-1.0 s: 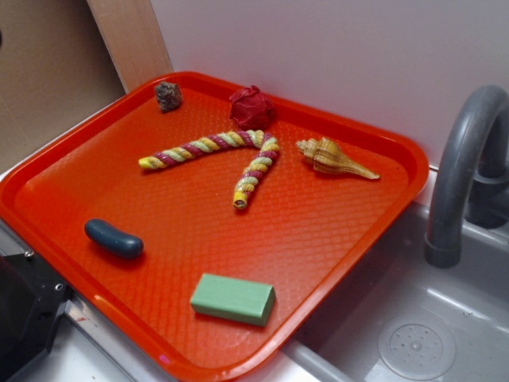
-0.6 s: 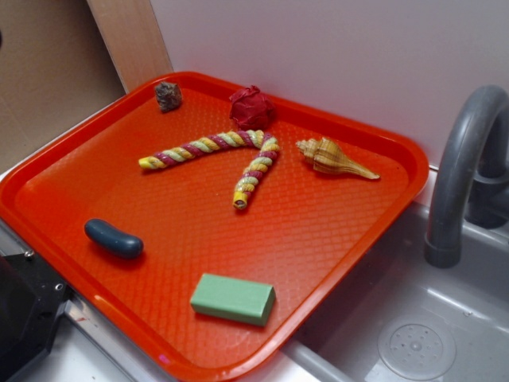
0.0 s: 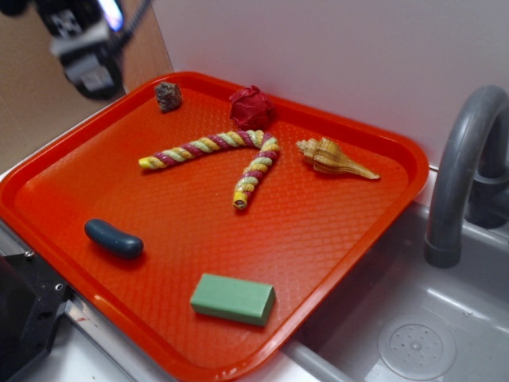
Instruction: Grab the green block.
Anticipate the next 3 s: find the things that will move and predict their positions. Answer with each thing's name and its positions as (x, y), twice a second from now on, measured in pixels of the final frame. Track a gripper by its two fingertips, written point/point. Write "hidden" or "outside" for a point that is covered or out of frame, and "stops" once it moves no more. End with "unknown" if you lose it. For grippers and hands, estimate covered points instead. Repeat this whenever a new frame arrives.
green block: (233, 299) (233, 299) (233, 299) (233, 299) (233, 299) (172, 192) (110, 86)
robot's right gripper: (115, 34)/(113, 80) (204, 152)/(168, 222) (239, 225)/(215, 292) (245, 281)/(220, 347) (253, 299)/(236, 350) (209, 221)/(208, 264) (140, 75)/(166, 100)

